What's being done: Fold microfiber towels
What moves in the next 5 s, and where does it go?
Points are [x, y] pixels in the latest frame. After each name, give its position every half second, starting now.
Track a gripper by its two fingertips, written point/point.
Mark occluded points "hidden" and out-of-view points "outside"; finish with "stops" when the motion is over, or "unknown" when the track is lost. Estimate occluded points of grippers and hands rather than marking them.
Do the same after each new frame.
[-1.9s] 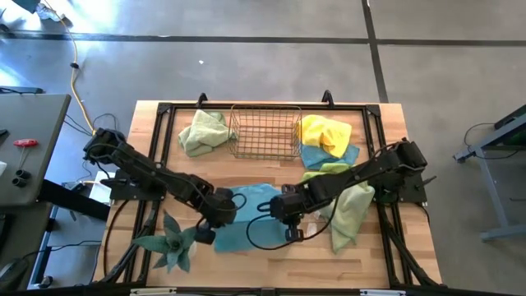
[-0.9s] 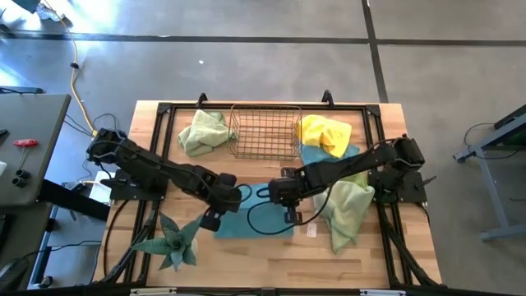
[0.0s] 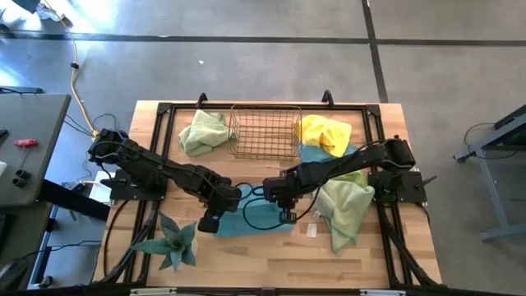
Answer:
robot's left gripper: [221, 215]/[221, 215] [220, 245]/[220, 245] [223, 241]/[223, 241] [224, 219]/[224, 219] [226, 213]/[226, 213] [225, 199]/[224, 204] [215, 195]/[216, 202] [229, 217]/[227, 225] [256, 208]/[255, 215] [252, 208]/[251, 215] [252, 202]/[253, 209]
robot's right gripper: [281, 206]/[281, 206] [286, 236]/[286, 236] [288, 238]/[288, 238] [283, 208]/[283, 208] [282, 203]/[282, 202] [283, 198]/[283, 191] [284, 200]/[284, 192] [293, 219]/[296, 212] [285, 237]/[291, 232] [284, 223]/[291, 221] [289, 212]/[295, 209]

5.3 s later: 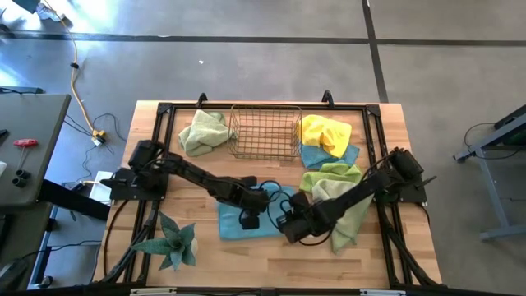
light blue microfiber towel: [257, 210] [263, 203] [261, 206] [259, 210] [260, 211] [263, 213] [263, 215] [260, 217] [257, 219] [252, 224] [245, 231]
robot's left gripper: [258, 202]/[258, 208] [262, 192]/[263, 199] [256, 197]/[258, 204] [255, 203]/[256, 209] [255, 202]/[257, 209] [255, 201]/[257, 208] [251, 203]/[252, 210] [248, 204]/[250, 211] [244, 199]/[245, 207] [239, 207]/[239, 215] [235, 214]/[234, 222]
robot's right gripper: [287, 214]/[294, 212] [297, 222]/[305, 219] [300, 221]/[307, 222] [297, 217]/[304, 219] [300, 216]/[301, 216] [305, 207]/[305, 207] [291, 201]/[291, 201] [275, 206]/[275, 206] [262, 215]/[262, 215] [253, 227]/[253, 227] [239, 249]/[239, 249]

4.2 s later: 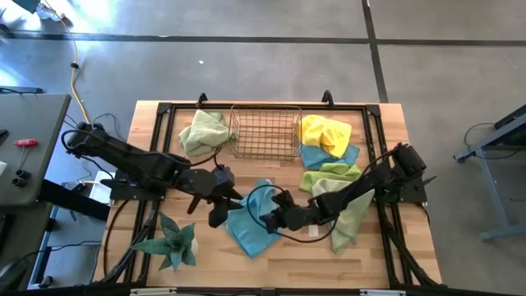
light blue microfiber towel: [256, 220] [249, 227] [243, 234] [239, 239] stops
robot's left gripper: [242, 201]/[242, 208] [237, 211]/[236, 219] [233, 214]/[233, 222] [230, 213]/[230, 221] [229, 213]/[229, 221] [230, 210]/[230, 218] [230, 209]/[230, 218] [227, 206]/[227, 215] [239, 221]/[238, 229] [247, 235]/[245, 243] [226, 231]/[224, 239]
robot's right gripper: [260, 219]/[260, 219] [244, 236]/[244, 236] [239, 251]/[239, 251] [239, 260]/[239, 260] [238, 262]/[238, 262] [239, 265]/[239, 265] [242, 275]/[243, 270] [253, 260]/[255, 254] [254, 258]/[256, 252] stops

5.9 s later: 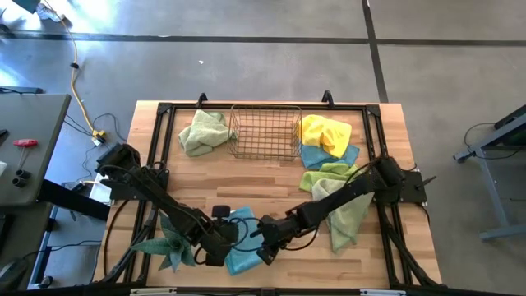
light blue microfiber towel: [243, 241] [244, 241] [245, 241] [245, 241] [244, 241] [248, 234] [252, 226] [255, 221] [257, 218] [259, 215] [261, 218]
robot's left gripper: [231, 234]/[230, 242] [234, 234]/[233, 242] [232, 233]/[231, 241] [230, 236]/[230, 244] [231, 237]/[230, 245] [232, 235]/[232, 243] [233, 232]/[233, 240] [241, 225]/[240, 233] [243, 217]/[243, 225] [254, 210]/[251, 217] [251, 212]/[249, 219]
robot's right gripper: [264, 255]/[267, 252] [274, 230]/[278, 227] [272, 229]/[282, 221] [256, 229]/[266, 223] [244, 235]/[252, 230] [249, 233]/[250, 232] [258, 222]/[258, 221] [260, 203]/[261, 201] [272, 209]/[279, 201] [283, 246]/[290, 243] [278, 235]/[284, 235]

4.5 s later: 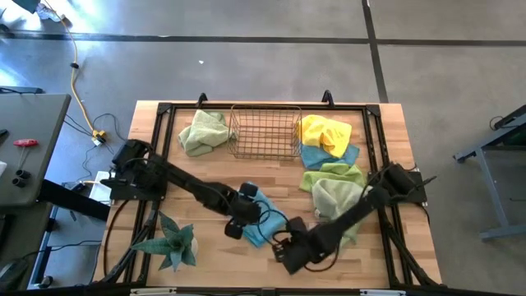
robot's left gripper: [254, 210]/[251, 217] [251, 212]/[249, 219] [258, 219]/[259, 226] [259, 215]/[261, 221] [261, 221]/[260, 229] [266, 218]/[266, 225] stops
robot's right gripper: [283, 246]/[290, 243] [278, 235]/[284, 235] [277, 214]/[284, 213] [291, 205]/[298, 203] [291, 218]/[300, 218] [284, 225]/[296, 224] [284, 217]/[296, 216] [280, 215]/[290, 216] [280, 215]/[290, 217] [280, 215]/[290, 217] [288, 215]/[291, 216]

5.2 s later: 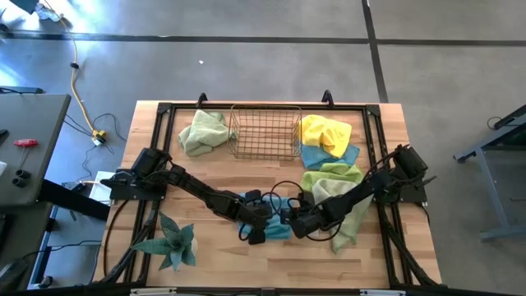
light blue microfiber towel: [265, 217] [267, 215] [272, 203] [271, 160] [270, 118] [251, 123] [251, 125] [246, 132] [251, 136] [257, 139] [261, 139]
robot's left gripper: [267, 216]/[267, 223] [269, 208]/[270, 215] [261, 180]/[263, 188] [248, 156]/[251, 164] [246, 151]/[250, 158] [243, 145]/[247, 152] [242, 140]/[247, 147] [242, 140]/[247, 147] [242, 140]/[246, 147] [242, 135]/[246, 142] [242, 135]/[246, 142]
robot's right gripper: [289, 214]/[290, 214] [290, 212]/[290, 212] [286, 195]/[286, 195] [272, 148]/[272, 148] [266, 112]/[266, 112] [252, 111]/[252, 111] [250, 114]/[250, 114] [243, 121]/[243, 121] [253, 134]/[253, 134] [265, 140]/[265, 140] [271, 137]/[271, 137]

